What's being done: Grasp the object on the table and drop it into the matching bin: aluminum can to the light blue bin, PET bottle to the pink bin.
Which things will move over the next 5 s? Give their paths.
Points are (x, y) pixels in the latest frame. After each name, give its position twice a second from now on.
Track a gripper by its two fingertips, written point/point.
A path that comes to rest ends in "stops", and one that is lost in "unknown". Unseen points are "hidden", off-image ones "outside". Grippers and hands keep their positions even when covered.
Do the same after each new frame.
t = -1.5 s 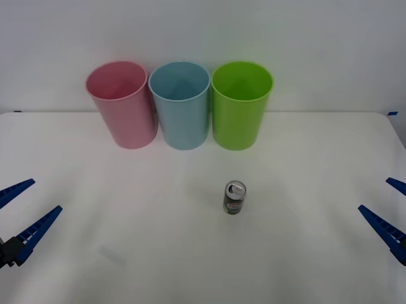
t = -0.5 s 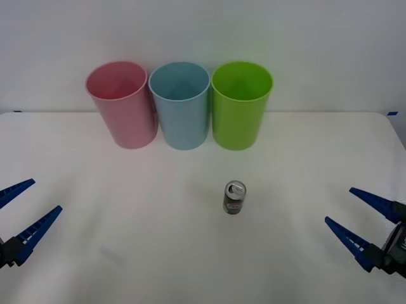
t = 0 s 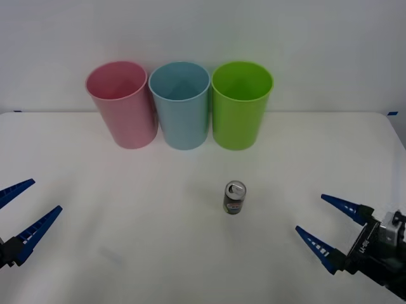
black aluminum soda can: (234, 197) (234, 197) (234, 197) (234, 197) (234, 197) (234, 197) (234, 197) (234, 195) (234, 188) (237, 179) (242, 156)
right gripper: (322, 196)/(296, 227) (294, 196)/(268, 226) (269, 196)/(242, 224) (256, 189)/(229, 218) (247, 186)/(220, 213) (238, 182)/(212, 208) (233, 181)/(210, 202) (231, 182)/(215, 196) (232, 179)/(219, 190) (236, 170)/(223, 179) (240, 147)/(226, 155)

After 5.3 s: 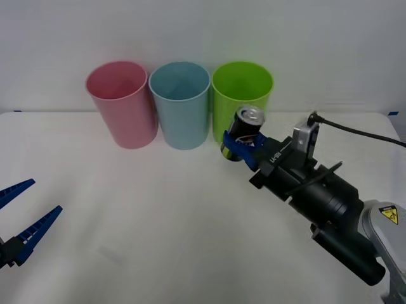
black aluminum soda can: (242, 133) (230, 94) (209, 65) (191, 50) (184, 46) (184, 57) (185, 94) hidden hidden hidden hidden
right gripper: (240, 125)/(225, 132) (227, 88)/(212, 93) (207, 58)/(193, 62) (190, 44)/(176, 48) (184, 41)/(170, 45) (186, 40)/(168, 46) (192, 39)/(161, 46) (201, 44)/(161, 55) (218, 68)/(179, 85) (241, 98)/(204, 123) (275, 138)/(241, 171)

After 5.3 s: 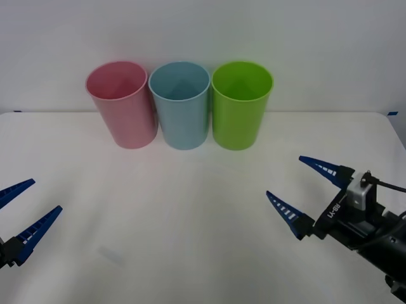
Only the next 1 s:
right gripper: (299, 158)/(267, 192) (328, 178)/(297, 213) (353, 193)/(326, 229)

